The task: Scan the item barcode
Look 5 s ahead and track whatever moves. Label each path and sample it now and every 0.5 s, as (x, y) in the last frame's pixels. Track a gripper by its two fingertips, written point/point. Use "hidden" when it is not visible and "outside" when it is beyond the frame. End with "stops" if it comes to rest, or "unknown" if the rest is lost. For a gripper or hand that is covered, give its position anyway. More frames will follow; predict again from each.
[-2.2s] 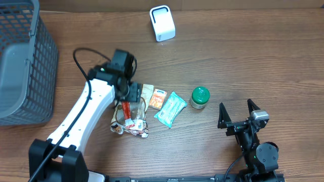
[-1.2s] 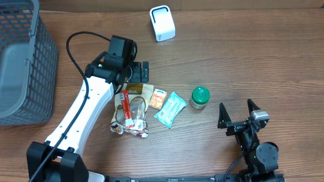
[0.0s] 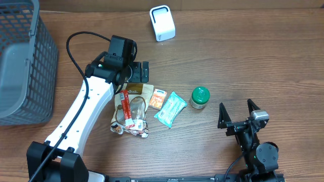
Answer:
robot's right gripper: (222, 104)/(248, 100) (222, 104)/(248, 100) (219, 106)/(245, 100) (222, 108)/(248, 102) (230, 86)/(261, 84) (204, 83)/(222, 83) (195, 87)/(217, 90) (192, 88)/(217, 91) (191, 93)/(215, 96) (192, 97)/(213, 100) (196, 99)/(213, 101)

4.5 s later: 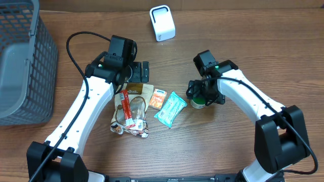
green-lidded jar: (200, 98) (201, 98) (202, 99) (204, 96) (205, 88) (206, 81) hidden hidden hidden (163, 4) (163, 4)
robot's right gripper: (192, 97)/(213, 100) (196, 99)/(213, 101) (194, 98)/(217, 101) (196, 100)/(216, 102) (198, 100)/(214, 102) (198, 89)/(214, 89) (198, 63)/(217, 62) (181, 45)/(198, 42) (163, 24)/(177, 21) outside (158, 5)/(171, 3)

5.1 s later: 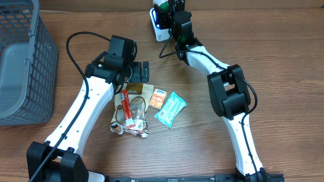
green-lidded jar: (162, 5) (164, 3) (202, 29) (236, 56) (247, 76) (247, 79) stops
teal packet: (171, 109) (171, 109) (171, 109) (171, 109) (171, 109) (171, 109) (171, 109) (171, 109) (171, 109) (180, 106) (192, 102)
robot's right gripper: (158, 5)/(171, 4) outside outside (231, 52)/(246, 57) (241, 75)/(255, 82) (239, 78)/(259, 87) (227, 69)/(243, 75) (184, 92)/(197, 95) (173, 111)/(183, 113) (187, 106)/(193, 107) (192, 89)/(199, 90)

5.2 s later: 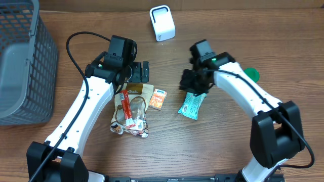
robot's right gripper: (179, 88)/(185, 90) (163, 95)/(163, 95) (162, 95)/(162, 95) (162, 97)/(162, 97) (159, 100)/(159, 100) (163, 101)/(163, 101) (166, 102)/(166, 102) (167, 101)/(167, 101) (169, 101)/(169, 101) (166, 100)/(170, 101) (156, 91)/(162, 92)

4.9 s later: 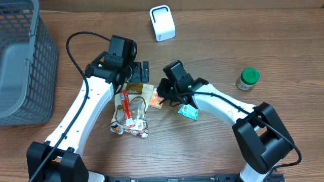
small orange packet: (157, 99) (159, 99) (162, 99) (163, 97) (162, 95) (161, 95) (161, 95) (168, 94) (177, 97) (184, 101) (195, 90)
robot's right gripper: (158, 90)/(164, 92) (160, 96)/(164, 97) (169, 99)/(172, 100) (174, 100)/(174, 100) (167, 94)/(169, 94) (164, 93)/(169, 94) (166, 96)/(167, 96) (172, 94)/(172, 94) (183, 97)/(183, 97) (189, 103)/(189, 103) (204, 85)/(204, 85)

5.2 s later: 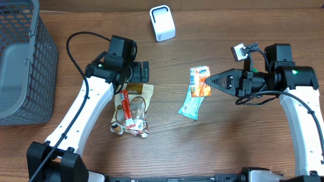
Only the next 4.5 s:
small orange packet: (200, 81) (200, 81) (200, 73) (189, 67) (185, 56) (188, 24) (172, 14) hidden hidden hidden
robot's right gripper: (207, 82)/(207, 82) (207, 82)/(207, 82) (207, 72)/(207, 72) (196, 66)/(196, 66) (192, 56)/(192, 56) (196, 20)/(196, 20) (177, 18)/(177, 18) (176, 11)/(176, 11) (176, 3)/(176, 3) (170, 15)/(170, 15)

